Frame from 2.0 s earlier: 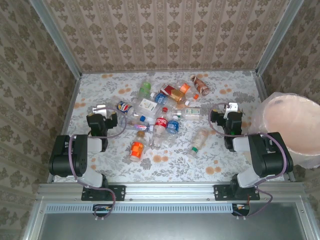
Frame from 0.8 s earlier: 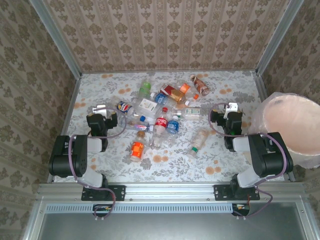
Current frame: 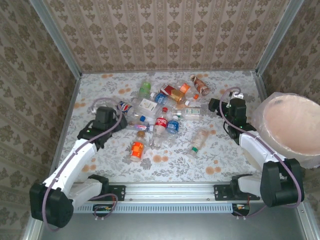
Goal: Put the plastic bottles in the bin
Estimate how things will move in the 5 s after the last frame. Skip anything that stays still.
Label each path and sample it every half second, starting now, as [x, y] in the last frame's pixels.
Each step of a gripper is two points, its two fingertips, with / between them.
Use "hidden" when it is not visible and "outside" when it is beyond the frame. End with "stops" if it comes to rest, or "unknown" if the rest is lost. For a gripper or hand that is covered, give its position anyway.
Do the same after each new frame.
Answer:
orange-label juice bottle: [137, 147] [137, 146] [138, 139] [140, 131] [145, 122] [157, 105] [168, 92] [171, 95] [175, 96] [187, 98] [229, 105]
robot's left gripper: [103, 126]/[120, 119] [125, 149]/[143, 151] [129, 153]/[142, 156] [129, 153]/[139, 156] [141, 122]/[150, 124] [162, 106]/[167, 108] [168, 102]/[172, 105] [172, 107]/[175, 108] [175, 108]/[178, 109] [176, 106]/[180, 109] [153, 99]/[163, 98]
robot's right gripper: [214, 100]/[230, 105] [213, 103]/[228, 109] [212, 102]/[227, 108] [209, 102]/[225, 107] [197, 94]/[212, 98] [180, 88]/[189, 92] [175, 86]/[181, 90] [170, 89]/[176, 92] [167, 92]/[174, 95] [174, 92]/[180, 93] [242, 78]/[255, 80]

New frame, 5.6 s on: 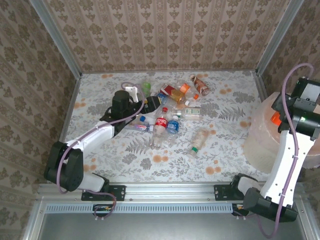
orange-label juice bottle: [280, 114] [273, 118] [268, 115] [266, 117] [267, 126] [268, 135] [269, 139] [269, 139] [269, 139] hidden hidden
clear bottle with green neck band: [198, 142] [198, 142] [198, 142] [198, 142] [198, 142] [198, 142] [198, 142] [198, 141] [198, 140] [211, 126] [229, 106]
pink bin with plastic liner: [287, 133] [285, 132] [282, 130] [280, 129] stops
robot's left gripper: [148, 102]/[159, 100] [144, 102]/[157, 100] [140, 101]/[154, 98] [136, 103]/[150, 99] [123, 106]/[138, 99] [113, 116]/[127, 106] [110, 120]/[124, 109] [110, 120]/[124, 109] stops
robot's right gripper: [283, 102]/[297, 108] [269, 109]/[281, 116] [263, 106]/[273, 112] [261, 103]/[275, 113] [256, 91]/[274, 101] [193, 100]/[213, 100] [192, 129]/[210, 134] [194, 134]/[208, 141] [197, 136]/[205, 140] [191, 120]/[201, 122] [197, 85]/[207, 86]

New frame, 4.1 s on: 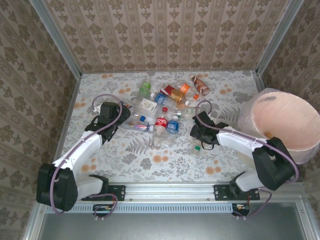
clear bottle with green neck band: [198, 140] [216, 120] [233, 101] [249, 92] [272, 113] hidden hidden hidden hidden hidden hidden
robot's left gripper: [111, 122]/[124, 111] [112, 122]/[125, 110] [112, 122]/[125, 110] [114, 116]/[127, 106] [123, 104]/[137, 96] [125, 100]/[140, 93] [127, 102]/[142, 94] [126, 103]/[141, 95] [116, 111]/[130, 102] [105, 119]/[119, 107] [113, 131]/[121, 116]
robot's right gripper: [195, 132]/[204, 136] [190, 109]/[199, 110] [208, 78]/[218, 79] [257, 75]/[271, 79] [275, 98]/[288, 104] [291, 123]/[305, 129] [299, 128]/[316, 136] [296, 122]/[316, 132] [261, 91]/[283, 102] [202, 83]/[221, 83] [188, 94]/[205, 92]

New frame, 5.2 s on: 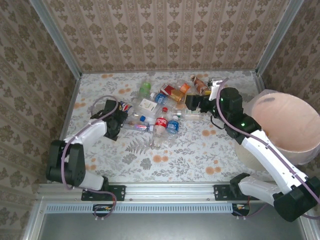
clear bottle with purple label: [137, 127] [138, 127] [137, 128] [133, 124] [140, 118] [153, 110] [163, 105] [172, 102] [183, 101] [214, 107] [245, 114]
robot's left gripper: [116, 134]/[123, 118] [123, 132]/[127, 119] [123, 128]/[126, 119] [118, 121]/[123, 113] [130, 95]/[137, 92] [150, 91]/[156, 89] [154, 89]/[159, 88] [150, 89]/[160, 86] [135, 91]/[146, 85] [134, 95]/[146, 89] [136, 95]/[147, 89]
robot's right gripper: [187, 95]/[205, 93] [182, 100]/[199, 97] [175, 103]/[191, 99] [174, 98]/[191, 95] [161, 107]/[174, 102] [152, 104]/[163, 100] [152, 106]/[159, 104] [155, 106]/[162, 105] [177, 96]/[184, 95] [218, 80]/[228, 79] [265, 88]/[276, 92]

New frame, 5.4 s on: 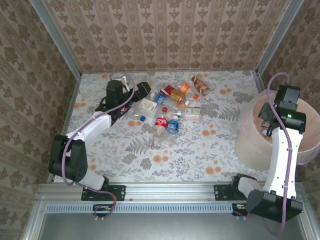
clear bottle with purple label: [270, 119] [271, 127] hidden hidden hidden [270, 137] [270, 137] [270, 137] [270, 137] hidden hidden
blue-label water bottle: [172, 130] [172, 130] [172, 130] [172, 130] [172, 130] [172, 130] [174, 131] [182, 130] [181, 127] [182, 117] [221, 100]
robot's left gripper: [138, 93]/[149, 86] [138, 95]/[149, 88] [134, 98]/[145, 89] [124, 109]/[136, 98] [122, 113]/[134, 101] [122, 115]/[134, 104] [122, 117]/[134, 106] [121, 117]/[133, 106] [121, 118]/[133, 106] [121, 115]/[133, 103] [121, 113]/[133, 102]
robot's right gripper: [267, 112]/[279, 117] [268, 117]/[286, 125] [260, 103]/[280, 113] [223, 89]/[244, 92] [191, 96]/[208, 95] [171, 117]/[188, 119] [169, 127]/[184, 127] [174, 131]/[189, 130] [175, 131]/[186, 128] [178, 117]/[189, 113] [206, 91]/[219, 90]

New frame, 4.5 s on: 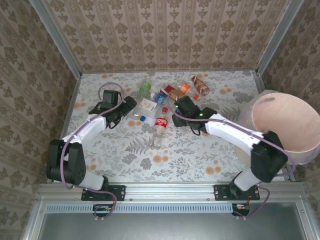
blue-label water bottle: [182, 117] [224, 98] [251, 86] hidden [285, 133] hidden hidden hidden hidden [289, 135] [289, 135]
robot's left gripper: [121, 115]/[133, 104] [121, 113]/[133, 102] [121, 113]/[132, 102] [120, 110]/[132, 98] [120, 110]/[133, 99] [120, 111]/[133, 100] [120, 113]/[132, 102] [121, 113]/[133, 102] [118, 113]/[130, 102] [116, 116]/[128, 105] [114, 117]/[126, 105]
robot's right gripper: [177, 118]/[188, 114] [204, 92]/[217, 91] [254, 85]/[270, 88] [284, 107]/[300, 113] [287, 122]/[308, 130] [279, 112]/[302, 123] [249, 91]/[272, 98] [209, 86]/[230, 85] [184, 97]/[201, 92] [181, 114]/[192, 104] [185, 122]/[194, 112]

